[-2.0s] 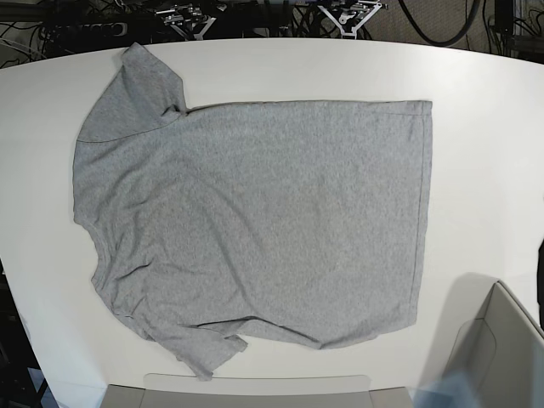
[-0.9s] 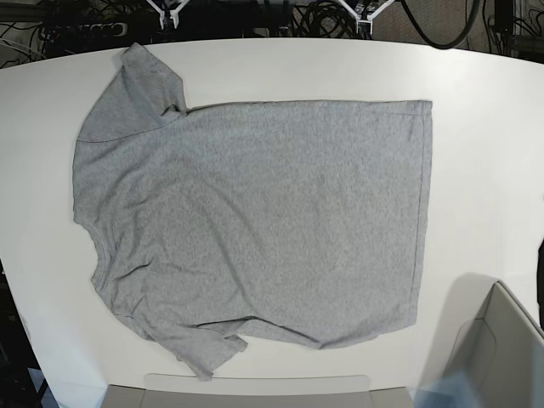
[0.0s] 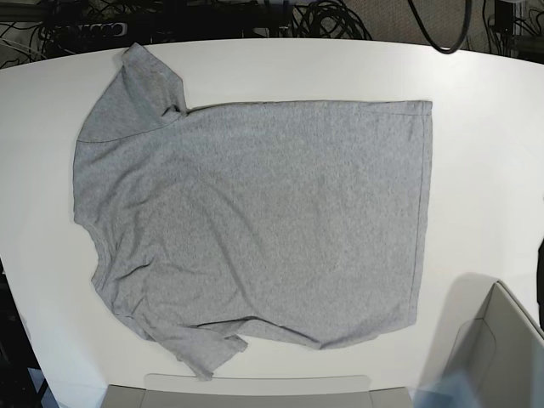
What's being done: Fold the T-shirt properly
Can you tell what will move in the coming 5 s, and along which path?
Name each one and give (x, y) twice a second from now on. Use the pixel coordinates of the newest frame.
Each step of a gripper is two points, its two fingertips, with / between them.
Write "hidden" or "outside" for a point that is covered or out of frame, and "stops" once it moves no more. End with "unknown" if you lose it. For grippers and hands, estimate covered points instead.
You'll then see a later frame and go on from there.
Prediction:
robot's left gripper: outside outside (396, 19)/(385, 18) (394, 21)/(383, 20) (392, 25)/(381, 24) (392, 25)/(381, 24) (392, 28)/(382, 27) (404, 62)/(392, 62) (390, 110)/(381, 110) (436, 110)/(430, 114) (423, 105)/(417, 109)
robot's right gripper: outside (162, 8)/(162, 8) (125, 45)/(109, 44) (92, 76)/(83, 69) (121, 83)/(112, 77) (113, 81)/(104, 74) (101, 102)/(92, 95) (136, 96)/(128, 88) stops

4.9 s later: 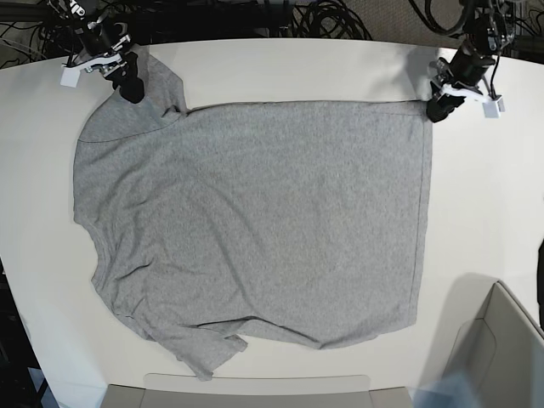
grey T-shirt: (249, 215) (248, 216) (254, 202) (259, 189) (261, 188) (263, 199) (265, 218) (266, 227) (267, 231) stops
robot's left gripper: (430, 105)/(423, 109) (403, 112)/(396, 115) (403, 109)/(402, 110) (432, 82)/(431, 83) (431, 80)/(430, 80) (434, 108)/(433, 109) (439, 152)/(437, 153) (435, 176)/(434, 177) (437, 192)/(435, 193) (433, 190)/(432, 191) (440, 195)/(431, 198)
robot's right gripper: (135, 94)/(128, 87) (137, 95)/(129, 88) (133, 81)/(132, 80) (124, 64)/(123, 63) (126, 68)/(125, 67) (108, 116)/(107, 116) (110, 173)/(108, 173) (113, 200)/(112, 199) (133, 212)/(131, 212) (128, 224)/(127, 224) (127, 250)/(109, 249)

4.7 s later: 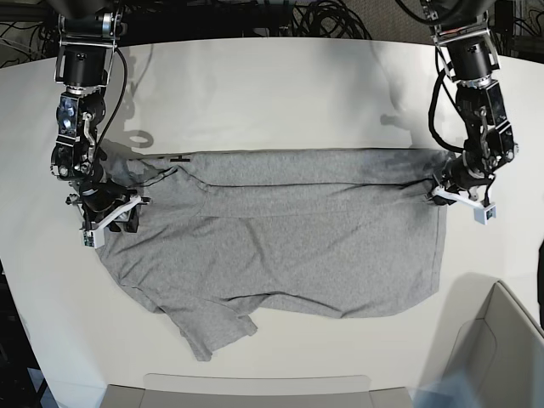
grey T-shirt: (267, 234) (267, 234) (267, 234) (267, 234) (267, 234) (267, 234) (267, 234) (267, 230) (271, 212) (276, 194) (280, 182)
robot's left gripper: (437, 191)/(430, 194) (442, 194)/(433, 196) (443, 171)/(434, 172) (447, 159)/(438, 160) (438, 160)/(428, 160) (450, 149)/(437, 155) (447, 152)/(437, 158) (444, 149)/(443, 150) (454, 115)/(452, 115) (463, 89)/(462, 89) (469, 73)/(467, 73)
robot's right gripper: (131, 229)/(118, 228) (111, 258)/(93, 254) (65, 164)/(54, 158) (92, 161)/(81, 157) (108, 179)/(97, 175) (103, 178)/(93, 174) (102, 177)/(94, 174) (90, 175)/(89, 175) (88, 140)/(87, 140) (107, 104)/(106, 104) (97, 84)/(96, 84)

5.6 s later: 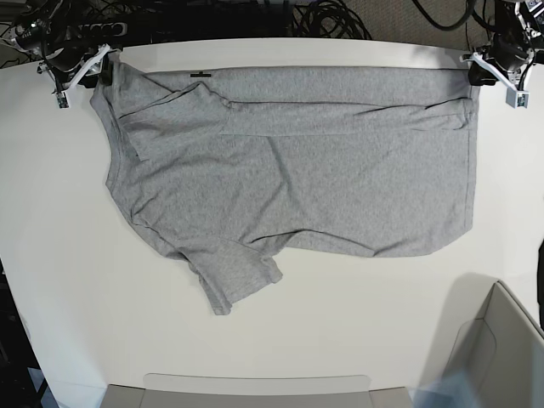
grey T-shirt: (285, 167) (285, 167) (285, 167) (285, 167) (285, 163) (287, 156) stops
robot's left gripper: (478, 73)/(468, 71) (489, 84)/(477, 81) (499, 131)/(487, 128) (427, 205)/(427, 205) (414, 191)/(414, 191) (416, 191)/(415, 191) (415, 194)/(415, 194) (415, 189)/(414, 189) (413, 187)/(413, 187) (416, 192)/(412, 193) (458, 245)/(444, 249)
robot's right gripper: (107, 79)/(94, 80) (89, 77)/(71, 78) (68, 134)/(51, 135) (156, 231)/(154, 232) (189, 224)/(187, 224) (186, 170)/(186, 171) (182, 248)/(161, 258) (169, 247)/(152, 247) (196, 245)/(181, 244) (220, 245)/(205, 245) (219, 243)/(204, 244)

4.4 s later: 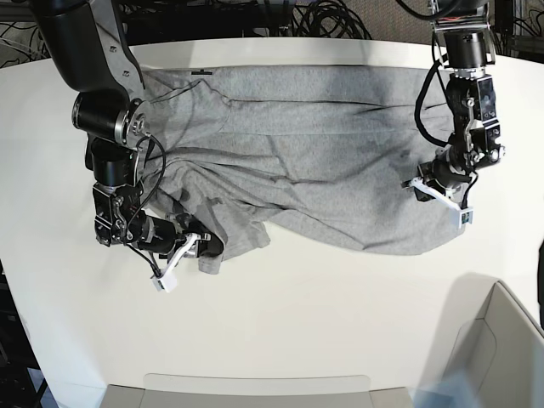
robot's left gripper: (413, 188)/(413, 188) (458, 241)/(442, 244) (458, 227)/(444, 228) (445, 220)/(443, 220) (433, 235)/(432, 234) (429, 172)/(427, 171) (450, 218)/(436, 212) (452, 210)/(437, 207) (449, 203)/(435, 199) (451, 226)/(437, 221) (443, 201)/(429, 197)

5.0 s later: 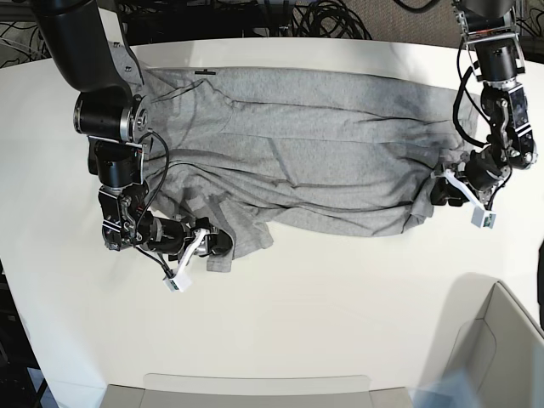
grey T-shirt: (285, 154) (285, 154) (285, 154) (285, 154) (286, 155) (287, 161) (285, 176) (283, 184) (282, 174) (281, 160) (281, 149)
robot's left gripper: (443, 201)/(429, 197) (432, 205)/(417, 200) (430, 196)/(415, 192) (415, 203)/(407, 200) (413, 201)/(411, 201) (444, 249)/(442, 249) (454, 264)/(452, 264) (456, 269)/(454, 269) (448, 242)/(446, 242) (460, 213)/(459, 213) (457, 185)/(455, 184)
robot's right gripper: (224, 240)/(209, 242) (224, 240)/(209, 242) (224, 240)/(209, 242) (225, 240)/(209, 242) (217, 239)/(216, 239) (209, 268)/(208, 268) (194, 293)/(193, 293) (183, 296)/(181, 296) (172, 269)/(171, 269) (164, 238)/(163, 239) (154, 208)/(153, 208)

